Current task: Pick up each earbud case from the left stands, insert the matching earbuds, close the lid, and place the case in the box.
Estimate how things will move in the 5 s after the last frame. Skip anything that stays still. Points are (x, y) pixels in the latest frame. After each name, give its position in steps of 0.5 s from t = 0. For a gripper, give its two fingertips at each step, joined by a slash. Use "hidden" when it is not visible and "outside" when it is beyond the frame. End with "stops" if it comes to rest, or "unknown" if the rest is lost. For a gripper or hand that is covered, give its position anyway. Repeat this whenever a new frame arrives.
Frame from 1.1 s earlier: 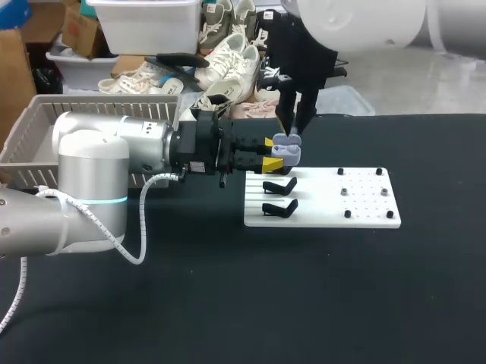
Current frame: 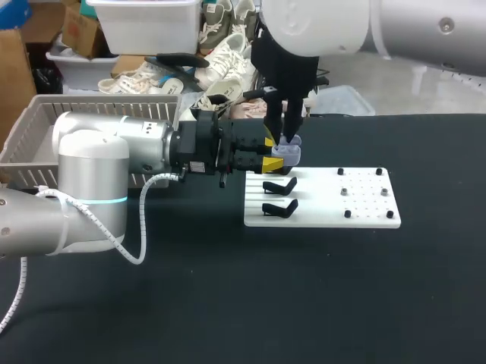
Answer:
lavender earbud case: (286, 151) (286, 151) (286, 151) (286, 151) (286, 151) (286, 151) (286, 151) (286, 153) (240, 141) (195, 129) (167, 122)
robot's left gripper: (282, 150)/(282, 161) (282, 150)/(282, 161) (282, 150)/(282, 161) (283, 150)/(282, 161) (282, 150)/(282, 160) (282, 150)/(282, 161) (282, 150)/(282, 161) (282, 150)/(282, 161) (280, 147)/(279, 158) (211, 125)/(213, 134) (132, 117)/(138, 125)
robot's right gripper: (278, 142)/(285, 140) (278, 141)/(285, 139) (278, 143)/(285, 141) (279, 148)/(286, 146) (270, 147)/(291, 141) (282, 115)/(328, 114) (295, 130)/(341, 131) (291, 138)/(337, 139) (306, 120)/(349, 120) (315, 142)/(355, 137) (315, 142)/(355, 137)

